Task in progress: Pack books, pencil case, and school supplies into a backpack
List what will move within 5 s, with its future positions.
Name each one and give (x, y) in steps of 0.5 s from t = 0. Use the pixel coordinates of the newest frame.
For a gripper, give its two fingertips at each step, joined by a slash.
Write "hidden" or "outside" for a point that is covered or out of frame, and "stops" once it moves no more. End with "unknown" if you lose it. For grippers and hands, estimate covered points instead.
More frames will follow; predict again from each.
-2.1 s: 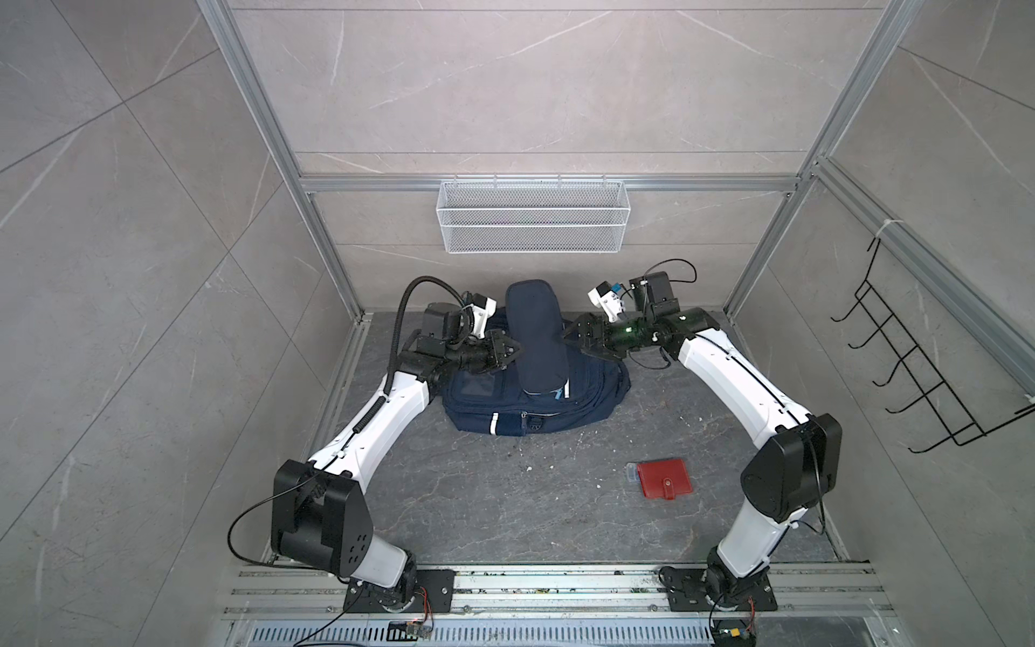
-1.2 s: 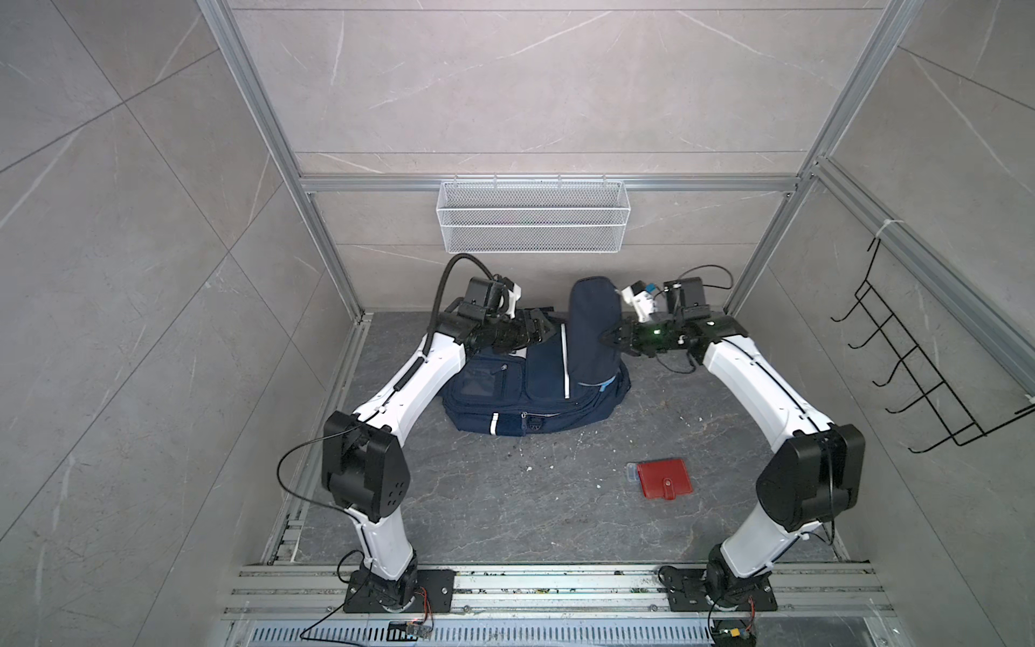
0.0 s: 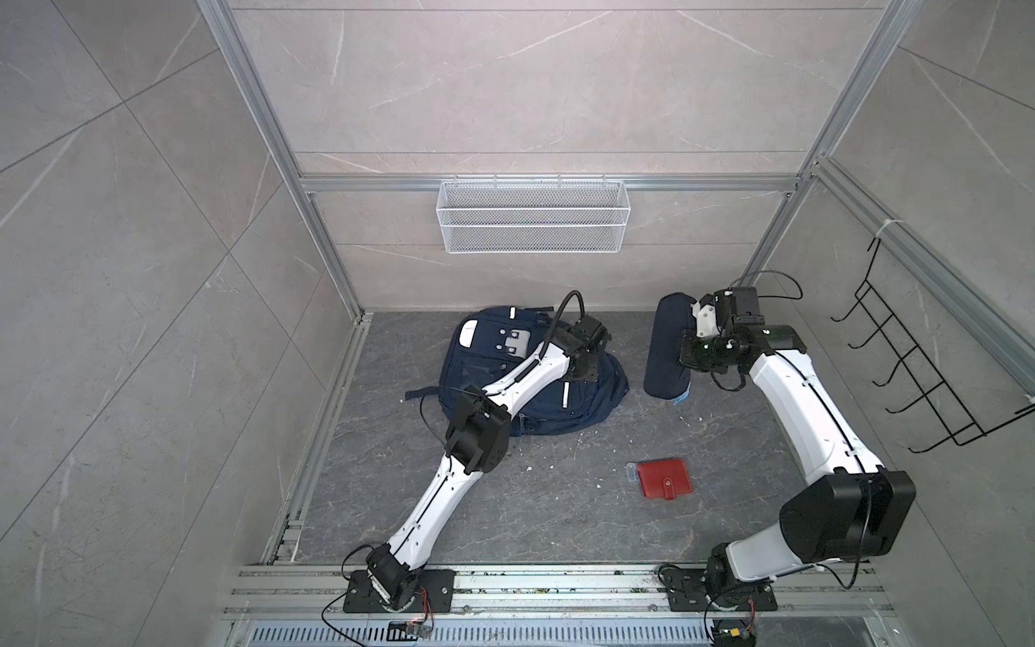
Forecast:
navy pencil case: (670, 346) (663, 364) (661, 362) (661, 366) (626, 359) hidden hidden hidden hidden hidden hidden
left gripper: (593, 374)/(587, 377) (568, 348)/(561, 351) (582, 366)/(576, 369) (590, 380)/(584, 383) (550, 343)/(545, 348) (556, 336)/(552, 342) (562, 330)/(559, 336) (568, 323)/(566, 330) (568, 323)/(566, 330) (560, 327)/(558, 334) (547, 343)/(545, 350)
right gripper: (679, 346)/(679, 361) (674, 366)/(674, 378) (673, 364)/(673, 377) (674, 367)/(674, 380) (640, 361)/(640, 374) (619, 359)/(619, 371) (598, 356)/(598, 368) (577, 354)/(577, 366) (572, 362)/(572, 374) (576, 367)/(578, 379) (575, 375)/(579, 386)

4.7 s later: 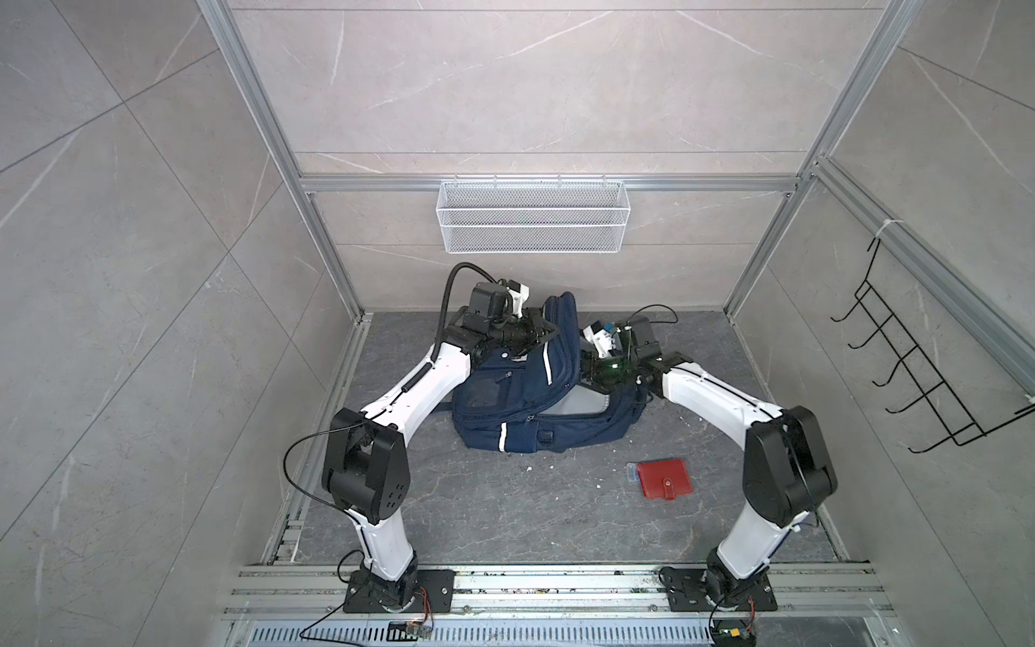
left gripper: (555, 330)/(553, 336) (542, 352)/(540, 360) (530, 374)/(527, 383) (517, 396)/(514, 406) (485, 413)/(480, 423) (482, 408)/(477, 417) (490, 399)/(485, 408) (499, 391)/(495, 399) (501, 390)/(496, 398) (497, 389)/(492, 397) (487, 387)/(482, 395)
right gripper: (581, 369)/(584, 380) (572, 379)/(576, 390) (563, 389)/(568, 400) (555, 400)/(560, 409) (536, 412)/(541, 421) (528, 420)/(533, 428) (533, 421)/(538, 428) (539, 415)/(543, 419) (545, 415)/(550, 418) (554, 414)/(558, 418) (571, 411)/(576, 416)

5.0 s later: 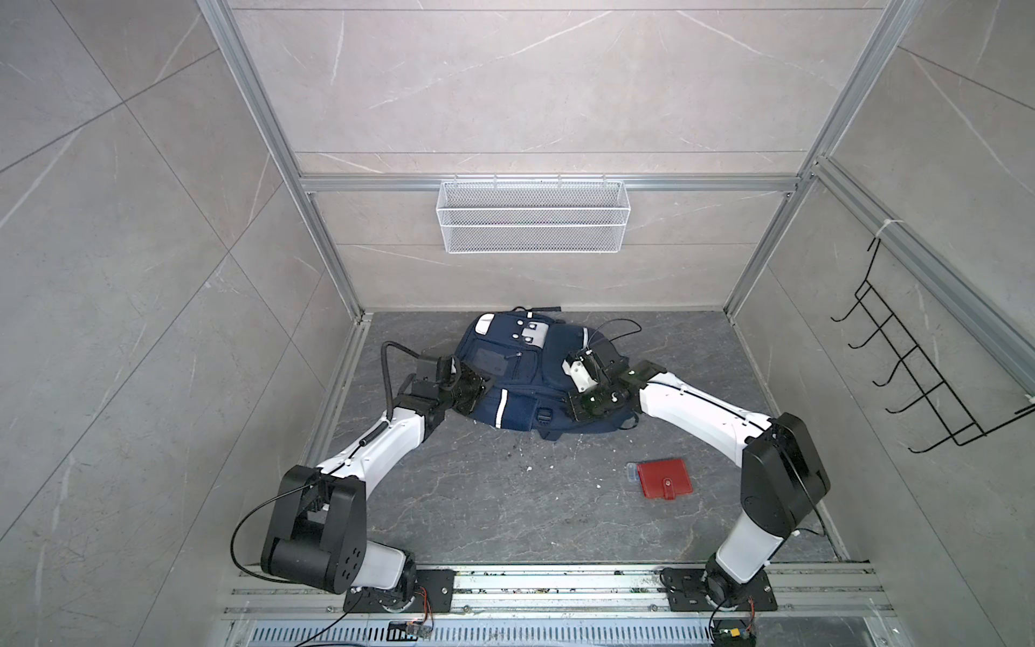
navy backpack: (542, 375) (517, 372) (514, 379) (506, 387) (495, 391) stops
left gripper: (487, 387)/(482, 395) (464, 385)/(459, 393) (471, 390)/(466, 398) (483, 400)/(478, 408) (487, 411)/(482, 419) (471, 412)/(466, 421) (458, 401)/(454, 409) (466, 405)/(463, 414) (475, 410)/(471, 418) (484, 414)/(479, 422) (484, 414)/(479, 422)
right gripper: (571, 411)/(576, 416) (592, 403)/(595, 409) (572, 414)/(576, 420) (548, 425)/(553, 432) (535, 426)/(539, 433) (545, 412)/(550, 419) (558, 390)/(561, 398) (544, 402)/(548, 409) (530, 414)/(534, 421) (516, 425)/(521, 432) (545, 400)/(550, 406)

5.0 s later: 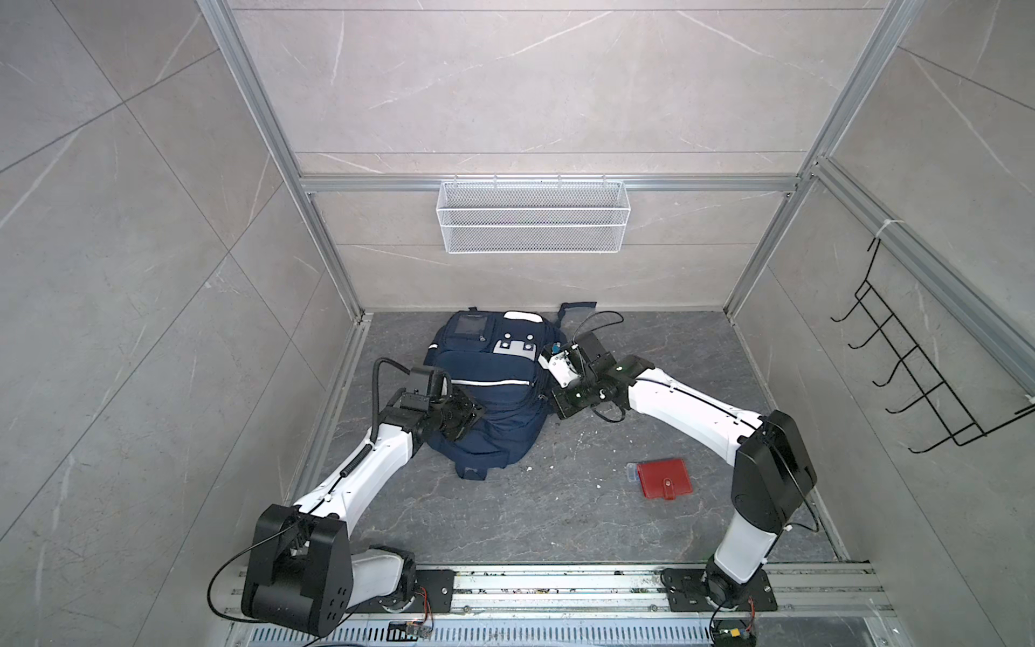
navy backpack: (492, 388) (498, 396) (495, 398) (495, 398) (495, 398) (495, 398) (495, 397) (496, 395) (500, 394) (514, 389) (516, 388)
left gripper: (484, 414)/(479, 422) (482, 416)/(477, 424) (475, 419)/(471, 427) (476, 420)/(472, 428) (477, 421)/(472, 429) (477, 421)/(472, 429) (478, 420)/(473, 428) (484, 418)/(479, 426) (499, 423)/(495, 434) (520, 401)/(517, 412) (536, 370)/(530, 380)
right gripper: (545, 400)/(550, 406) (564, 387)/(568, 393) (556, 395)/(561, 401) (546, 412)/(551, 417) (539, 414)/(543, 419) (534, 411)/(539, 416) (532, 408)/(537, 413) (536, 403)/(540, 407) (548, 396)/(553, 402) (567, 384)/(572, 391) (572, 382)/(577, 388)

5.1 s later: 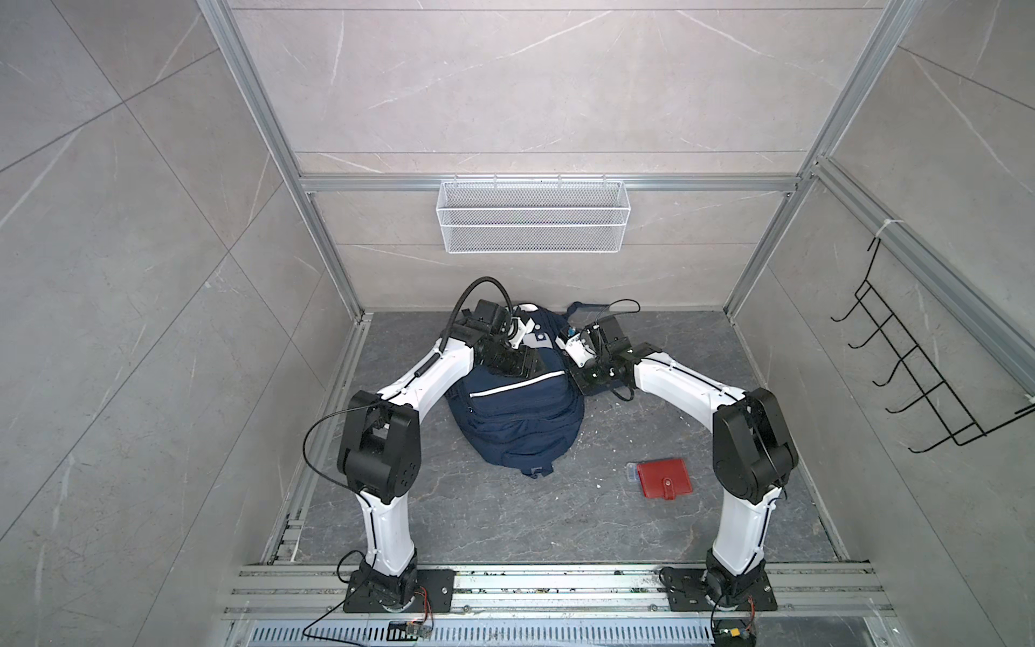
left gripper: (539, 364)/(532, 374) (543, 375)/(536, 383) (546, 384)/(540, 391) (542, 376)/(535, 382) (537, 366)/(531, 372) (537, 363)/(530, 370) (532, 373)/(525, 382) (534, 395)/(526, 403) (543, 391)/(536, 398) (547, 376)/(540, 384) (540, 369)/(534, 377)
right gripper: (572, 382)/(577, 388) (572, 381)/(577, 387) (572, 380)/(577, 387) (568, 387)/(573, 394) (561, 398)/(566, 404) (571, 392)/(575, 399) (578, 378)/(583, 384) (580, 372)/(585, 379) (583, 378)/(587, 384) (577, 393)/(582, 399) (558, 401)/(563, 407)

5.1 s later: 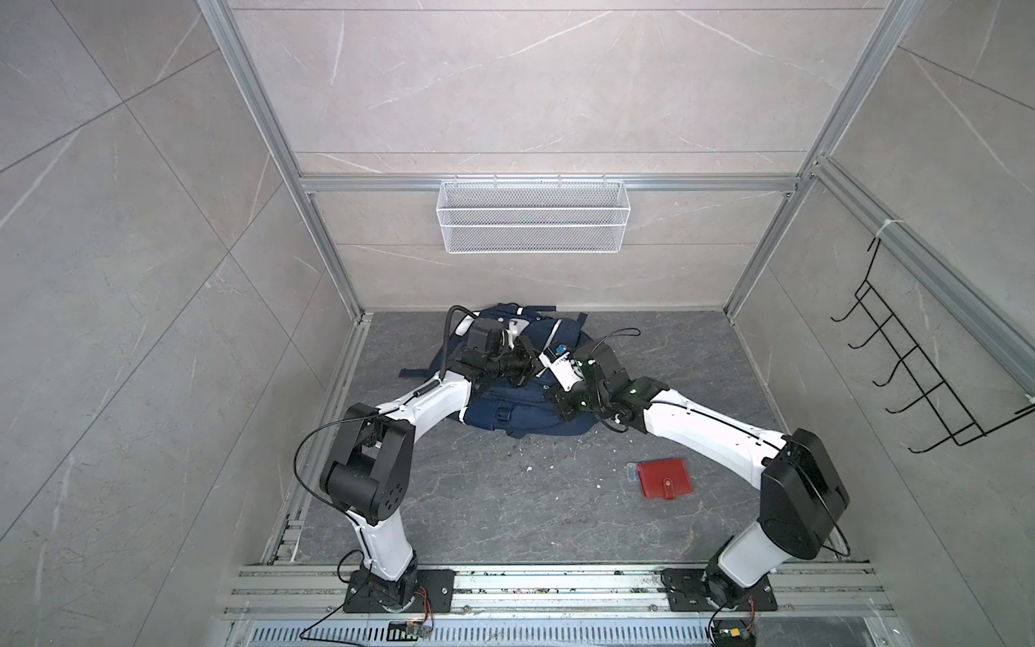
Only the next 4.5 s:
navy backpack: (517, 370) (517, 367) (517, 366) (518, 369) (523, 368) (529, 368) (536, 368) stops
left gripper: (539, 367)/(532, 375) (535, 364)/(529, 372) (536, 363)/(529, 371) (544, 349)/(537, 359) (527, 365)/(519, 375) (521, 376)/(512, 386) (527, 382)/(519, 392) (534, 381)/(526, 392) (577, 400)/(567, 414) (642, 430)/(631, 442)
right gripper: (553, 403)/(558, 409) (545, 396)/(550, 403) (544, 394)/(549, 401) (554, 387)/(559, 395) (565, 388)/(570, 396) (571, 390)/(576, 398) (572, 394)/(577, 402) (599, 388)/(603, 399) (655, 390)/(652, 407) (694, 416)/(684, 433)

